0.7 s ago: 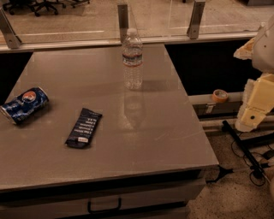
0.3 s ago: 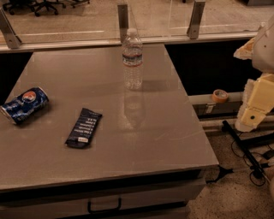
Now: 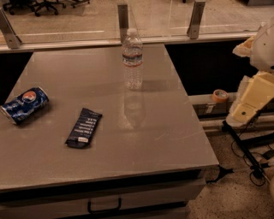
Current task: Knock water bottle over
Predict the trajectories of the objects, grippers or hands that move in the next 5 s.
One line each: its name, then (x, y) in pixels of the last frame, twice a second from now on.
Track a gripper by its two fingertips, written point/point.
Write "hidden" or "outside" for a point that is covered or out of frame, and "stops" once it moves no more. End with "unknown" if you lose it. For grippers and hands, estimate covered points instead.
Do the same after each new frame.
clear plastic water bottle: (133, 61) (133, 61) (133, 61) (133, 61) (133, 61) (133, 60) (133, 59) (141, 54) (147, 51) (147, 50) (140, 53)
robot gripper with yellow fingers: (231, 123)/(234, 52) (198, 103)/(215, 45) (175, 89)/(198, 41) (157, 78)/(182, 39) (139, 67)/(165, 36) (131, 64)/(153, 36) (126, 56)/(134, 38) (134, 52)/(139, 36) (138, 52)/(140, 36) (136, 54)/(135, 37) (129, 60)/(128, 43)

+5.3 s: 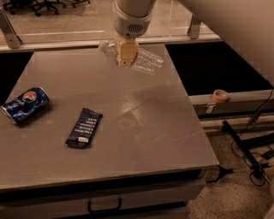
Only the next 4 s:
clear plastic water bottle: (133, 57) (131, 59) (121, 68) (110, 78) (104, 83) (99, 84) (98, 87) (98, 84) (98, 84)
robot gripper with yellow fingers: (124, 65)/(122, 48) (123, 66)/(121, 49) (113, 76)/(112, 58) (103, 86)/(101, 68) (96, 91)/(94, 74) (91, 94)/(89, 77) (91, 102)/(83, 69) (101, 106)/(97, 63) (115, 106)/(124, 63)

